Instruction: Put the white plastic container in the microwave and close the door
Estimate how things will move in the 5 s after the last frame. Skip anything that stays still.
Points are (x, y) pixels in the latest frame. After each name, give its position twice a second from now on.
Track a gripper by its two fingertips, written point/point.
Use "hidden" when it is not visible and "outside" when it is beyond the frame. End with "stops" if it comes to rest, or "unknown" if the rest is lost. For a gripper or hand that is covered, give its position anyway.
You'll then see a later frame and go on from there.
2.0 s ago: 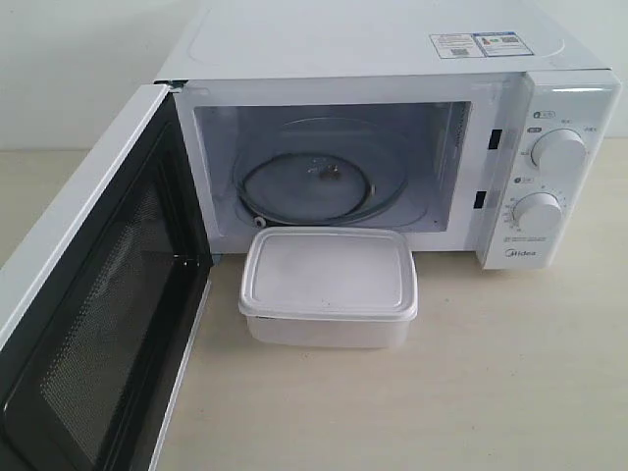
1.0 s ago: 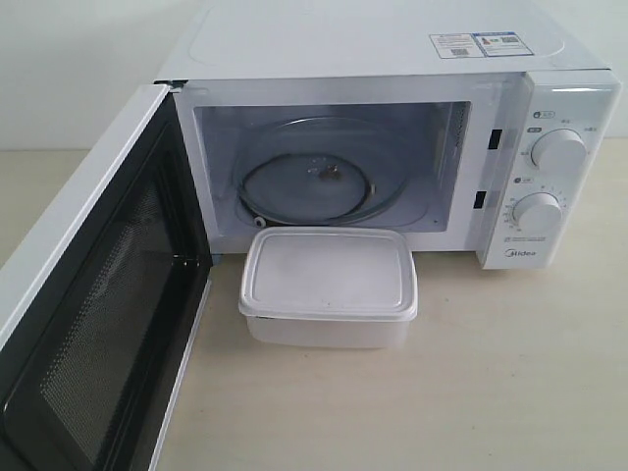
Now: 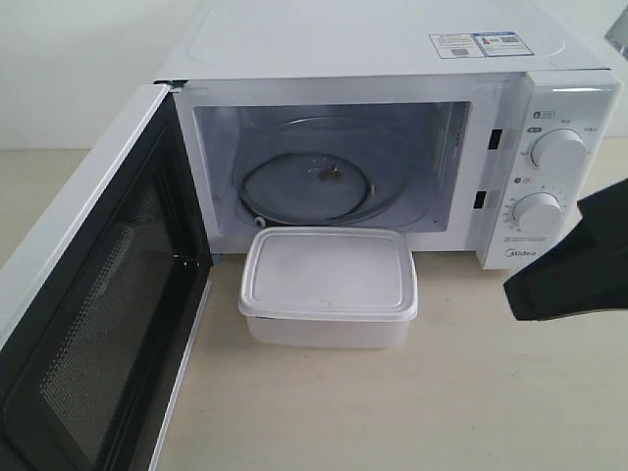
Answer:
robot's right gripper: (518, 294)/(518, 294) (324, 383)/(324, 382) (425, 344)/(425, 344) (413, 276)/(414, 276) (409, 263)/(409, 262) (391, 281)/(391, 281) (353, 294)/(353, 293) (250, 363)/(251, 363) (222, 341)/(222, 341) (293, 316)/(293, 316) (300, 375)/(301, 375)

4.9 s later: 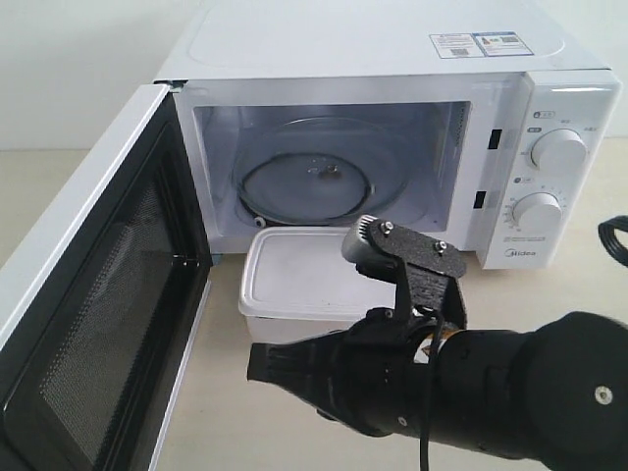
white plastic container: (329, 287) (329, 287) (329, 287) (329, 287) (329, 287) (329, 287) (331, 286) (332, 286) (339, 288) stops
robot's right gripper: (303, 371)/(304, 371) (294, 336)/(294, 336) (257, 374)/(257, 374) (340, 304)/(365, 310) (320, 345)/(362, 361) (324, 328)/(363, 347) (328, 313)/(367, 335) (329, 314)/(358, 330) (368, 314)/(370, 314) (371, 342)/(373, 343) (301, 326)/(310, 331)

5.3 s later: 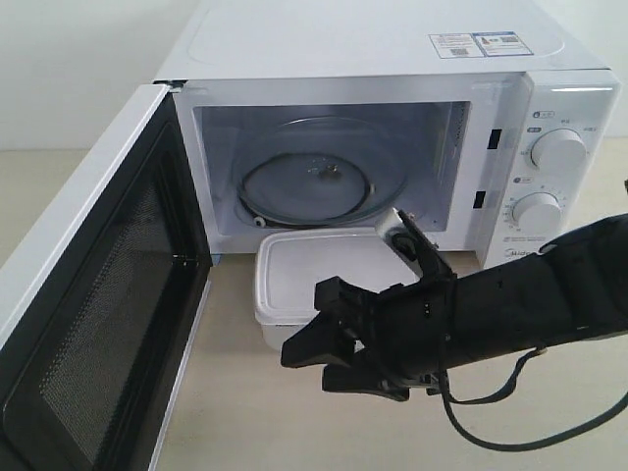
robot's right gripper: (283, 352)/(325, 379) (308, 330)/(336, 356) (323, 348)/(351, 375) (319, 321)/(346, 348) (334, 308)/(362, 335) (334, 312)/(349, 328) (337, 320)/(343, 326) (371, 314)/(388, 310) (307, 281)/(343, 258) (264, 291)/(300, 269) (286, 306)/(321, 284)

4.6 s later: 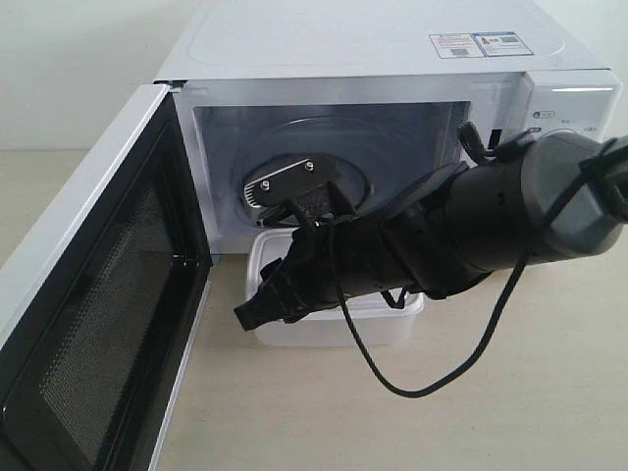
white plastic container: (334, 286) (330, 294) (327, 302) (329, 305) (331, 306) (335, 311) (339, 316) (339, 316) (339, 316) (338, 315) (322, 318)
robot's right gripper: (263, 293)/(299, 270) (288, 312)/(323, 288) (332, 338)/(367, 310) (301, 297)/(339, 272) (271, 340)/(307, 312) (300, 365)/(335, 333) (341, 349)/(385, 339) (356, 339)/(391, 358) (378, 355)/(411, 379) (365, 333)/(396, 357) (372, 331)/(381, 338)

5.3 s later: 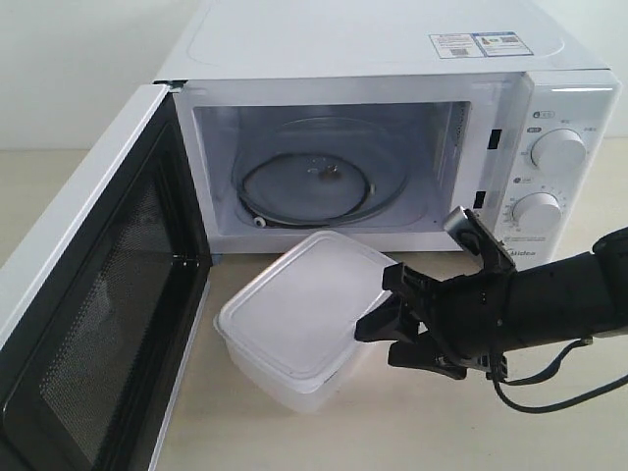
white plastic container: (311, 320) (311, 320) (311, 320) (311, 319) (302, 319) (277, 323) (298, 322) (310, 320) (316, 330) (317, 289) (310, 277)
robot's right gripper: (357, 329)/(389, 354) (353, 312)/(388, 338) (361, 308)/(391, 333) (347, 306)/(383, 333) (338, 310)/(374, 335) (332, 320)/(342, 328) (359, 309)/(368, 314) (388, 306)/(397, 311) (381, 334)/(390, 339) (371, 304)/(379, 311) (360, 305)/(366, 313)

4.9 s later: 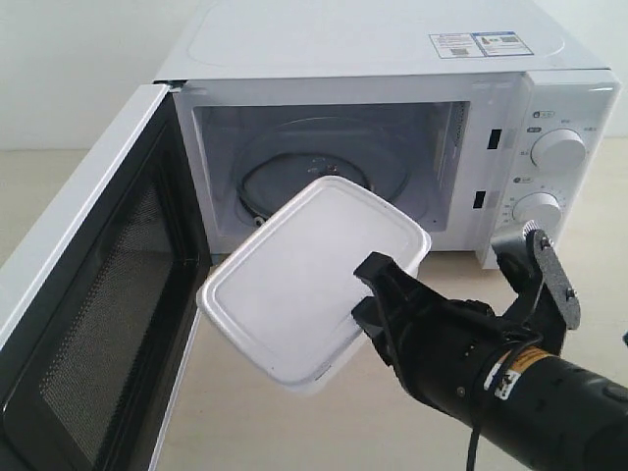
white plastic container: (314, 283) (293, 252) (312, 221) (330, 190) (325, 180) (320, 169) (317, 161) (320, 166) stops
robot's right gripper: (362, 307)/(368, 315) (331, 277)/(337, 285) (363, 244)/(368, 252) (355, 216)/(359, 224) (331, 198)/(334, 206) (345, 173)/(348, 181) (347, 153)/(350, 161) (355, 165)/(358, 172) (342, 152)/(359, 188) (337, 217)/(339, 216) (316, 200)/(317, 200)

